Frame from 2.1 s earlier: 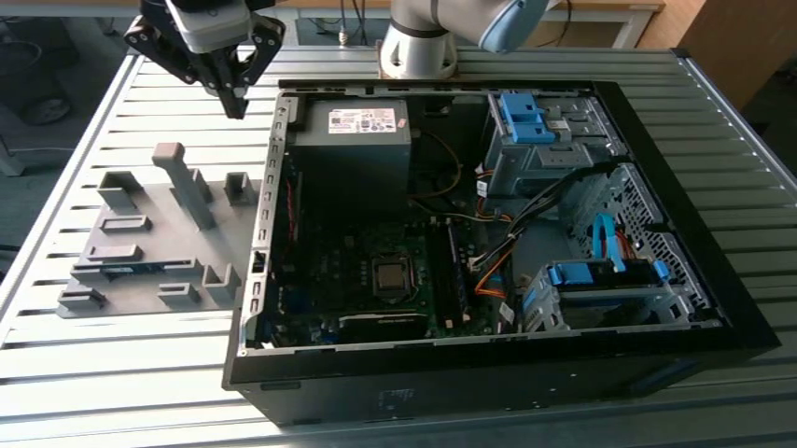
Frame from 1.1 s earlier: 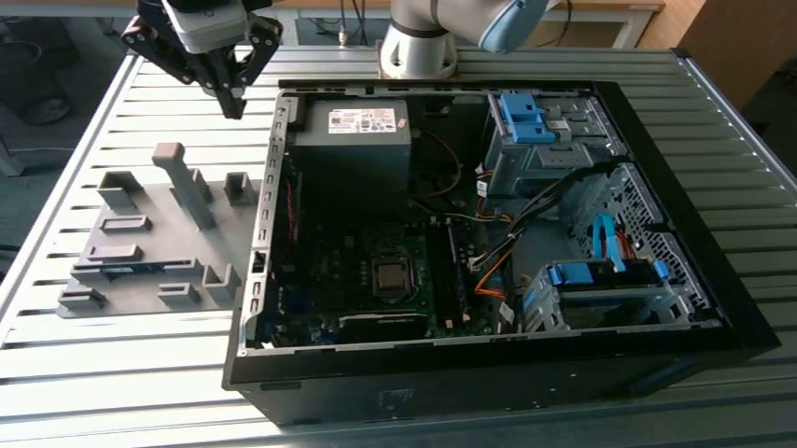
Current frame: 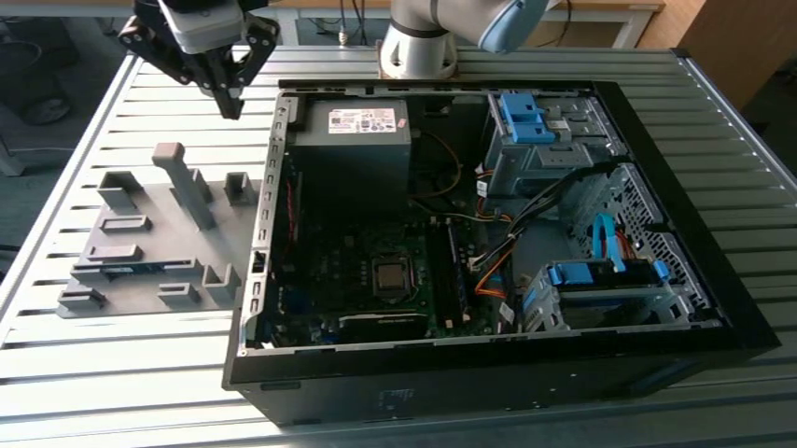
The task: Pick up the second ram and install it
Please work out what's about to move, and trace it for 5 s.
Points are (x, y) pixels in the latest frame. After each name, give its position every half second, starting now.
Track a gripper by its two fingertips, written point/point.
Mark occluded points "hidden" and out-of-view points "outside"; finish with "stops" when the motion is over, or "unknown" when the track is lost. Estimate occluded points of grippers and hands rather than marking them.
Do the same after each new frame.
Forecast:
gripper: (236, 121)/(235, 121) (233, 121)/(233, 121) (231, 121)/(230, 121) (228, 121)/(227, 121) (225, 121)/(225, 121) (223, 121)/(222, 121) (220, 122)/(219, 122) (218, 122)/(217, 122) (215, 122)/(215, 122) stops

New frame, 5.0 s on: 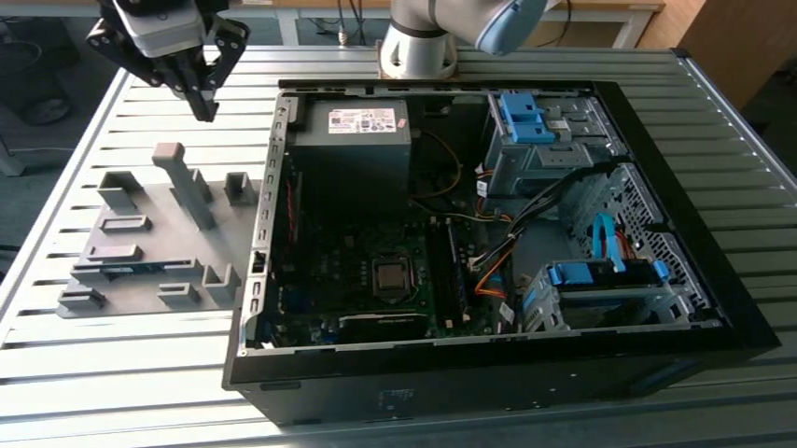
gripper: (211, 123)/(210, 123) (208, 124)/(207, 123) (205, 124)/(204, 124) (201, 124)/(201, 124) (199, 124)/(198, 124) (197, 125)/(197, 125) (195, 125)/(194, 125) (192, 125)/(191, 125) (190, 125)/(189, 125) (187, 125)/(187, 125) (183, 126)/(182, 126)

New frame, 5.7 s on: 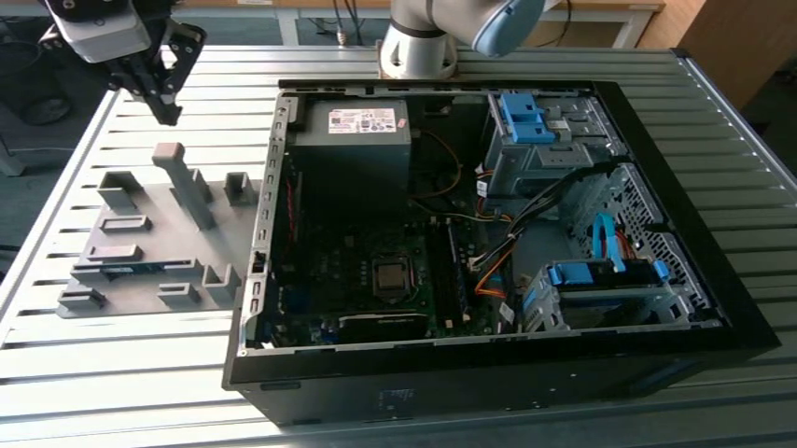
gripper: (174, 127)/(173, 127) (154, 130)/(154, 130) (152, 133)/(151, 133) (147, 135)/(147, 135) (138, 136)/(138, 136) (126, 136)/(125, 136) (115, 137)/(114, 137) (107, 137)/(107, 137) stops

